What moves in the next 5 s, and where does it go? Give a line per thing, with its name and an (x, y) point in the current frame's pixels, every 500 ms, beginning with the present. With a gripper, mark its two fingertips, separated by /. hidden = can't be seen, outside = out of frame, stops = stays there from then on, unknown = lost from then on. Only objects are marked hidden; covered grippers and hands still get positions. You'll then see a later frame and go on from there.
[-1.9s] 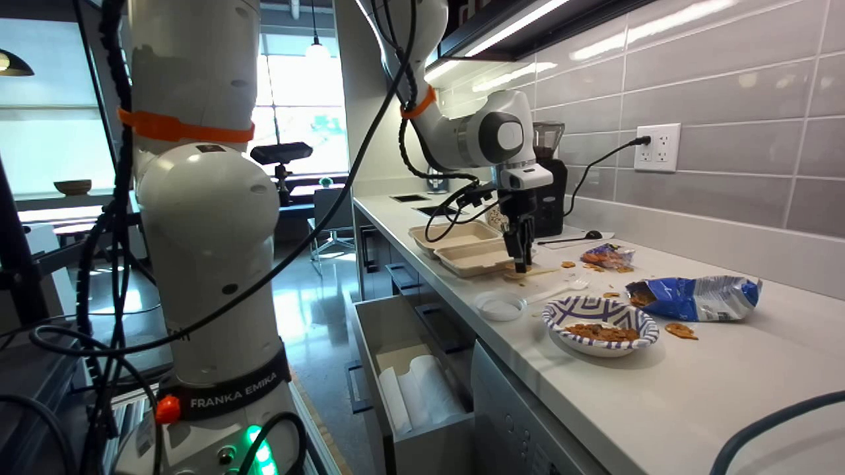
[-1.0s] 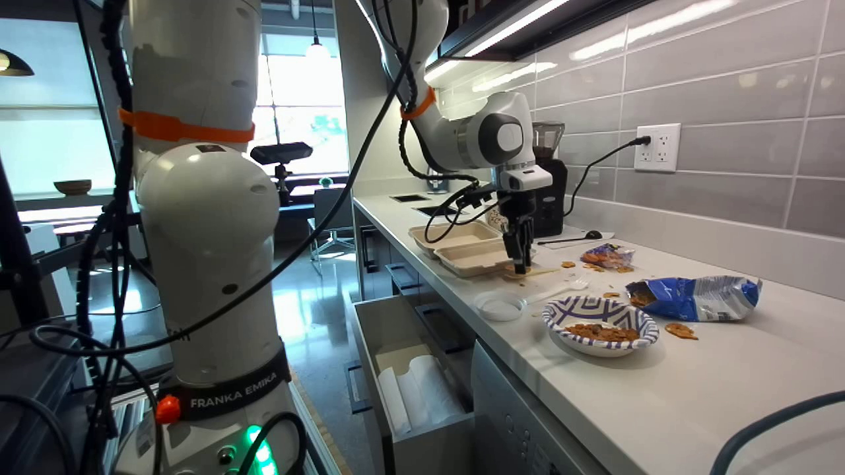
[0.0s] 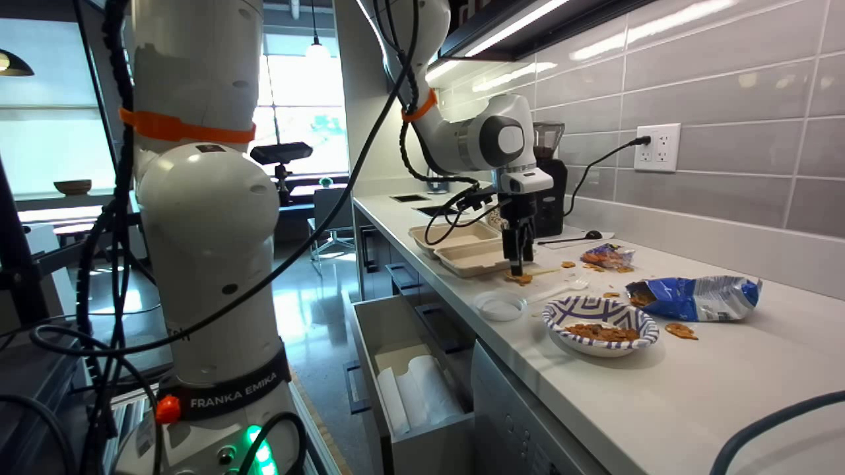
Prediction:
gripper: (518, 275)/(528, 261) (525, 268)/(531, 253) (538, 257)/(528, 244) (544, 258)/(521, 247) (552, 260)/(524, 251) (559, 263)/(530, 255) (562, 267)/(535, 259) (559, 272)/(536, 264) (557, 274)/(536, 268) (552, 275)/(534, 269) (549, 276)/(534, 271)

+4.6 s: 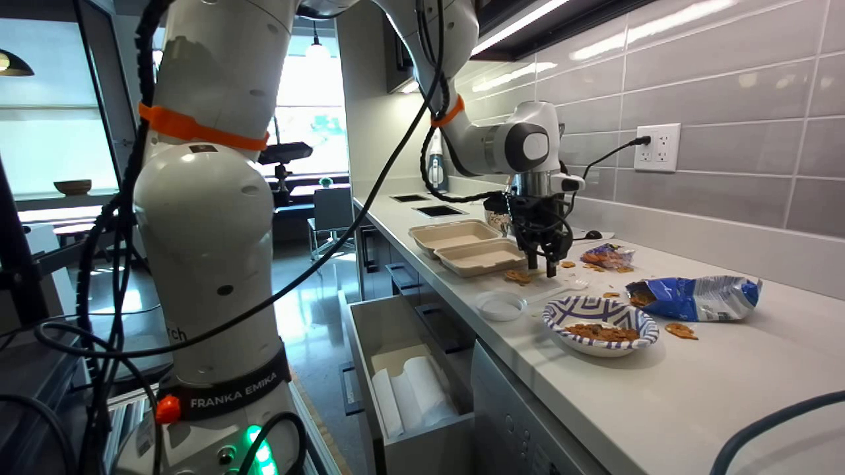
wooden spoon: (531, 274) (531, 274) (531, 274) (531, 274) (532, 274) (532, 275) (533, 275) (533, 275) (531, 266) (528, 256) (522, 247)
orange chips: (519, 277) (519, 277) (519, 277) (519, 277) (519, 277) (520, 277) (522, 278) (523, 278) (520, 268) (518, 259) (511, 250)
gripper: (551, 275)/(533, 270) (549, 276)/(534, 271) (548, 276)/(535, 272) (546, 275)/(536, 272) (544, 275)/(536, 272) (543, 275)/(537, 273) (542, 274)/(537, 273) (542, 274)/(537, 273) (542, 271)/(538, 270) (538, 262)/(534, 261) (535, 249)/(531, 247)

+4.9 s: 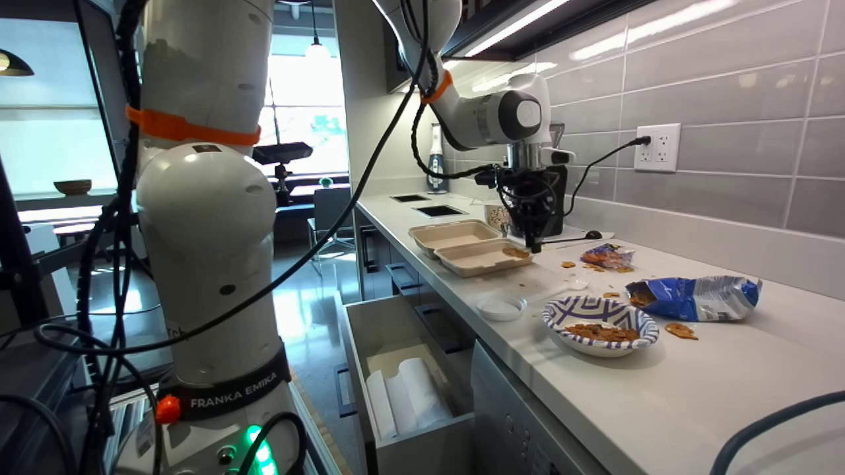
wooden spoon: (527, 249) (509, 240) (491, 232) (473, 223) (459, 216) (453, 208) (453, 201) (455, 196) (459, 187) (465, 181) (475, 187)
orange chips: (516, 252) (498, 243) (480, 234) (461, 226) (448, 218) (443, 211) (444, 207) (446, 202) hidden hidden hidden
gripper: (536, 252)/(532, 251) (526, 243)/(523, 242) (503, 235)/(500, 233) (483, 226)/(480, 224) (466, 219)/(464, 218) (461, 208)/(458, 207) (461, 202)/(458, 201) (460, 194)/(457, 192) (461, 187)/(458, 185) (466, 183)/(462, 181) (471, 183)/(468, 181)

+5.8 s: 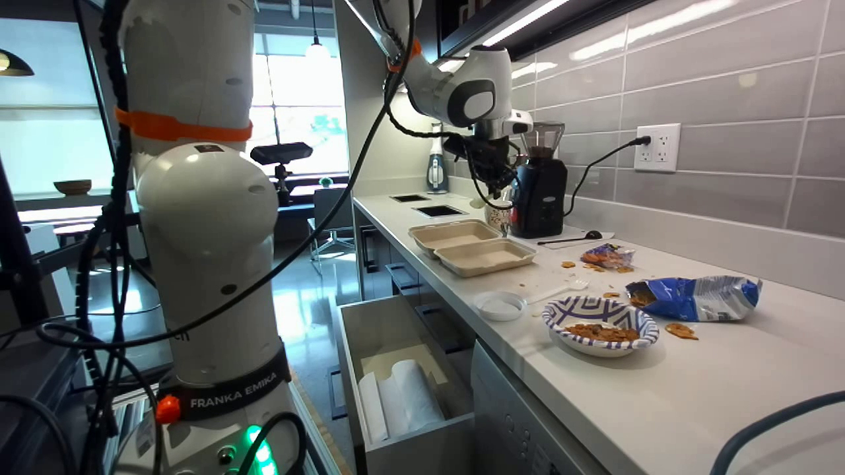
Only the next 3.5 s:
wooden spoon: (490, 197) (505, 211) (520, 228) (530, 249) (536, 265) (539, 274) stops
gripper: (496, 197)/(492, 195) (512, 213)/(508, 212) (530, 228)/(526, 227) (539, 250)/(534, 249) (546, 268)/(541, 267) (550, 273)/(542, 270) (561, 269)/(534, 261) (564, 243)/(533, 236)

